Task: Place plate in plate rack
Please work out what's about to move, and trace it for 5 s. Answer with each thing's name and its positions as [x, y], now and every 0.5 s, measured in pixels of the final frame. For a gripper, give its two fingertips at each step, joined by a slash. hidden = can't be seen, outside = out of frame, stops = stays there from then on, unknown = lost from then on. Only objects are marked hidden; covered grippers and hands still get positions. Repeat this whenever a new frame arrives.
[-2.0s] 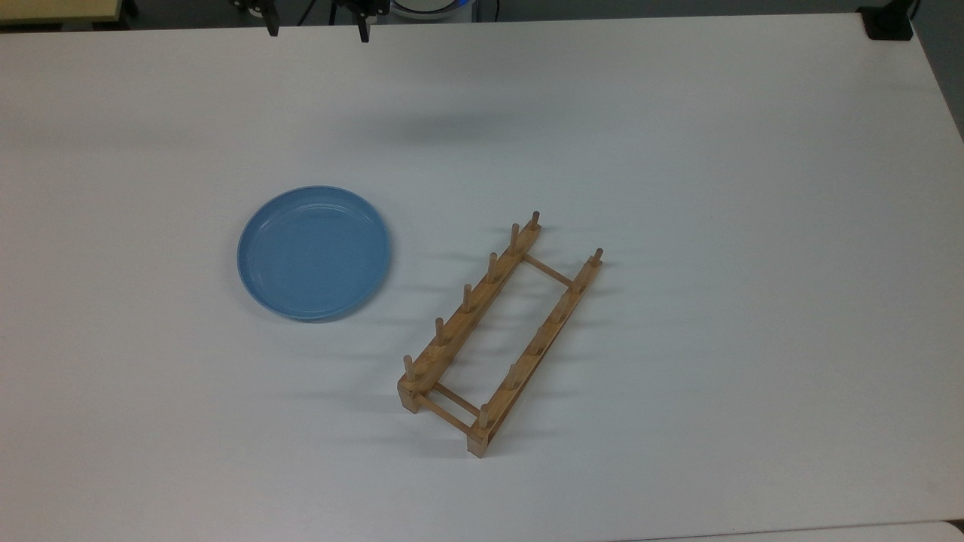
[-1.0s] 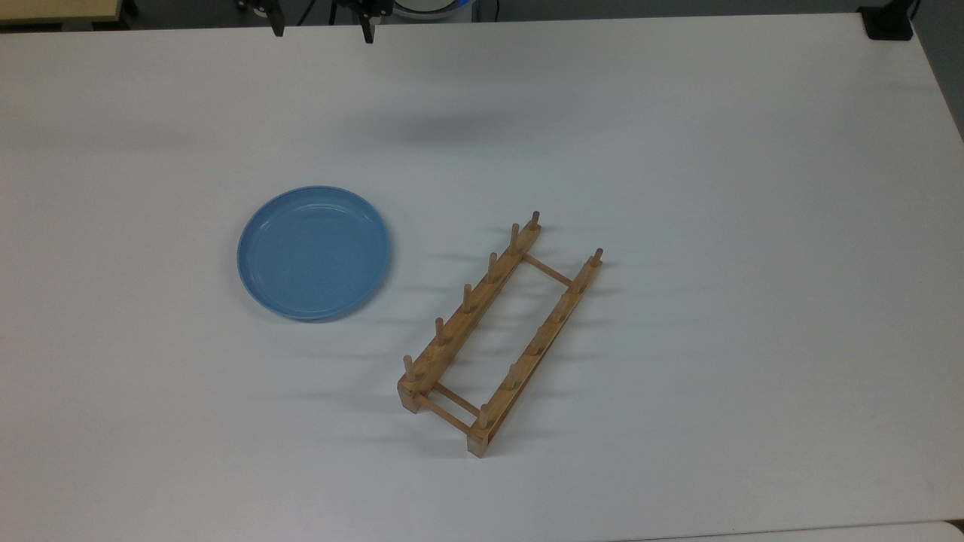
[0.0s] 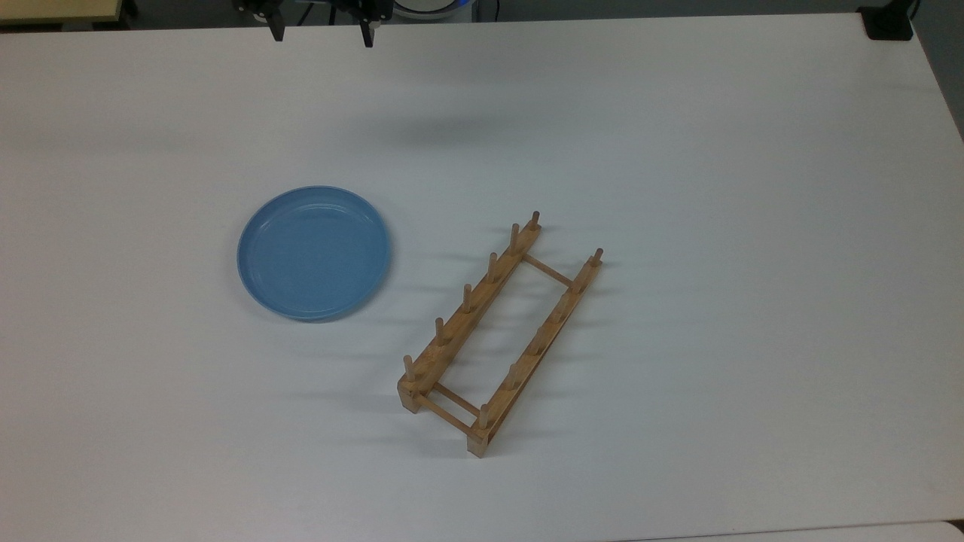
gripper: [284, 36]/[366, 42] [268, 77]/[347, 85] [246, 174]/[318, 180] [220, 234]/[279, 237] [218, 247]/[271, 248] [228, 258]/[264, 258] [227, 259]/[259, 260] [227, 259]/[254, 260] [232, 260]/[252, 260] [241, 261]/[247, 261] [239, 251]/[243, 251]

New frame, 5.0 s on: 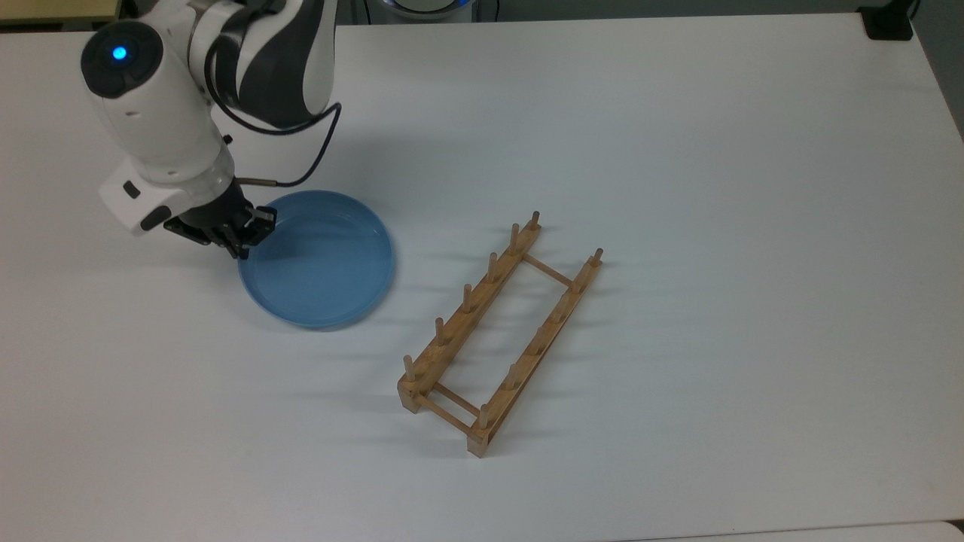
blue plate: [316, 260] [309, 245] [300, 216] [300, 177] [364, 181] [419, 160] [444, 170] [454, 194] [477, 222] [500, 232] [520, 238]
gripper: [239, 252]/[243, 252] [230, 233]/[233, 233] [209, 205]/[213, 205] [183, 165]/[188, 164] [267, 161]/[272, 161] [348, 145]/[352, 145] [403, 153]/[405, 153] [411, 181]/[413, 181] [457, 217]/[459, 217] [496, 219]/[497, 219] [515, 226]/[516, 226]

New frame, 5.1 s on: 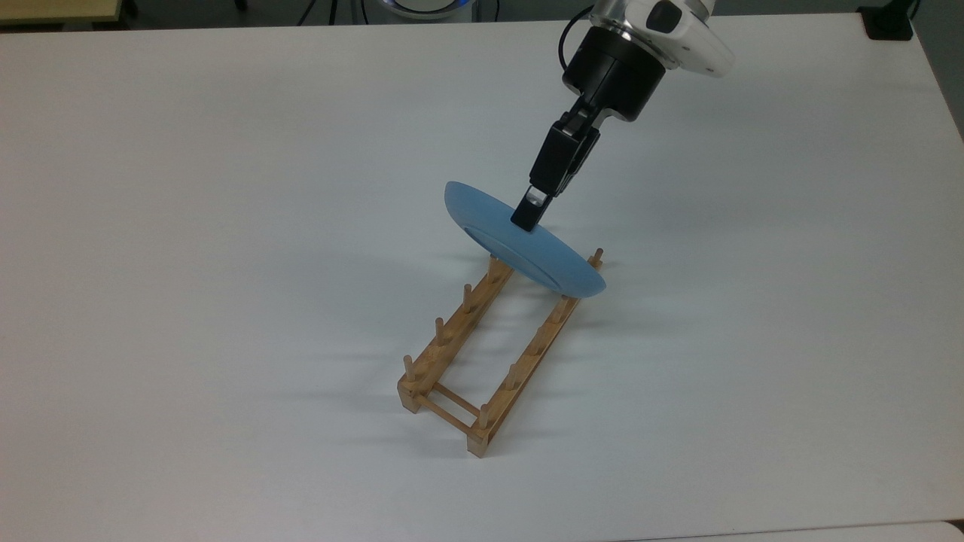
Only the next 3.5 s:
blue plate: [524, 239] [536, 236] [538, 238] [541, 254] stops
gripper: [520, 227]/[521, 226] [536, 223]/[537, 222] [541, 222]/[542, 222] [553, 217]/[562, 218] [565, 191]/[590, 202] [543, 145]/[618, 154] [428, 79]/[513, 93] [346, 69]/[427, 89]

